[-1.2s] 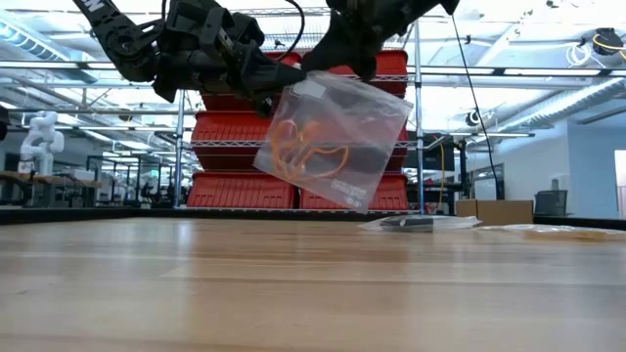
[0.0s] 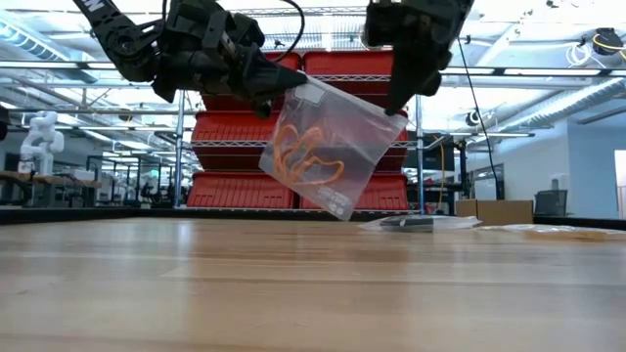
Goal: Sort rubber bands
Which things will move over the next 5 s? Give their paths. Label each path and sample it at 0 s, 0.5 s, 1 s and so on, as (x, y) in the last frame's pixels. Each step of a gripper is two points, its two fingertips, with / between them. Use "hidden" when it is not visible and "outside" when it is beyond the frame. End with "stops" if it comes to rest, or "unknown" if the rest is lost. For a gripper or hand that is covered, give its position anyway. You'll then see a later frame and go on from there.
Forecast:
clear bag of orange rubber bands: (332, 147) (315, 169) (275, 215) (258, 218) (240, 222) (223, 225) (210, 225) (196, 226) (183, 226) stops
clear bag of black rubber bands: (421, 223) (421, 223) (421, 223) (421, 223) (421, 223) (421, 223) (409, 225) (397, 226) (385, 228) (380, 227) (374, 226)
robot's left gripper: (305, 79)/(305, 79) (295, 125)/(295, 125) (257, 181)/(259, 181) (265, 181)/(265, 178) (237, 231)/(237, 231) (197, 217)/(197, 217) (229, 209)/(229, 209) (210, 229)/(210, 229) (187, 224)/(188, 224) (194, 196)/(194, 196) (196, 186)/(196, 186)
robot's right gripper: (389, 114)/(389, 115) (415, 128)/(415, 130) (405, 129)/(406, 130) (405, 167)/(405, 167) (397, 174)/(397, 174) (400, 181)/(400, 181) (403, 215)/(403, 215) (372, 230)/(372, 230) (343, 221)/(343, 221) (338, 222)/(338, 222) (449, 181)/(449, 181)

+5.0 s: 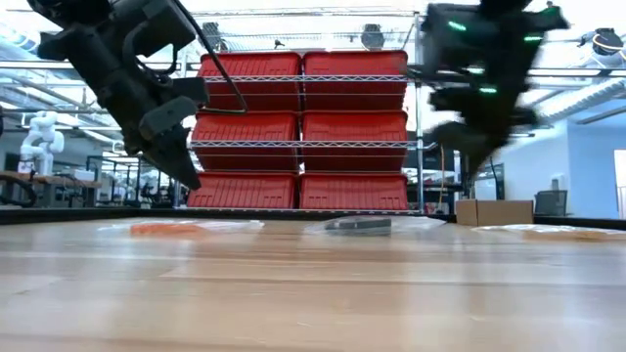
clear bag of yellow rubber bands: (556, 232) (547, 231) (533, 233) stops
robot's left gripper: (196, 186)/(196, 186) (194, 194)/(194, 194) (192, 172)/(192, 172) (213, 89)/(213, 89) (190, 79)/(190, 79) (162, 90)/(162, 90) (162, 102)/(162, 102) stops
robot's right gripper: (449, 181)/(449, 181) (559, 238)/(559, 238) (517, 219)/(517, 219) (445, 137)/(445, 137) (451, 106)/(451, 106) (479, 94)/(479, 94) (477, 111)/(477, 111) (473, 123)/(473, 123) stops

